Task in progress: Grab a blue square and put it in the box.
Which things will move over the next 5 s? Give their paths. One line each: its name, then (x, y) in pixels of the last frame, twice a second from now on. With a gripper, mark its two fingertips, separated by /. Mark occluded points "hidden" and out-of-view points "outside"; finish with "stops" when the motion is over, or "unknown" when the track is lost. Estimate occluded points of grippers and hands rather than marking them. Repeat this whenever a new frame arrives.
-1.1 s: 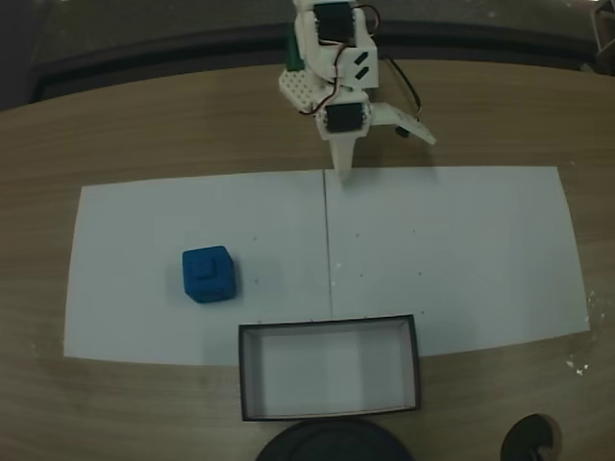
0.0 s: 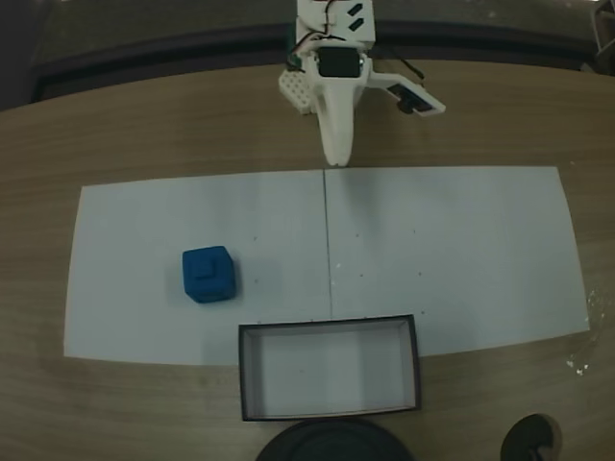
blue cube: (209, 275) (209, 275) (209, 275) (217, 279) (239, 289) (382, 294) (331, 363) (331, 377) stops
white robot gripper: (334, 164)/(341, 165) (269, 231)/(277, 209) (203, 297)/(212, 253) (214, 304)/(222, 263) (246, 306)/(246, 277) (410, 303)/(389, 267) (350, 375)/(344, 345) (354, 378)/(346, 344) outside outside (342, 100)/(345, 103)

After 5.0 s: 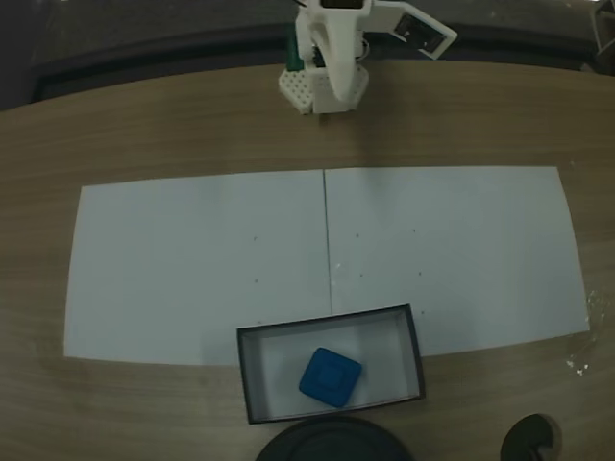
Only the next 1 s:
white robot gripper: (342, 100)/(345, 103) (343, 167)/(345, 168) (340, 192)/(341, 196)

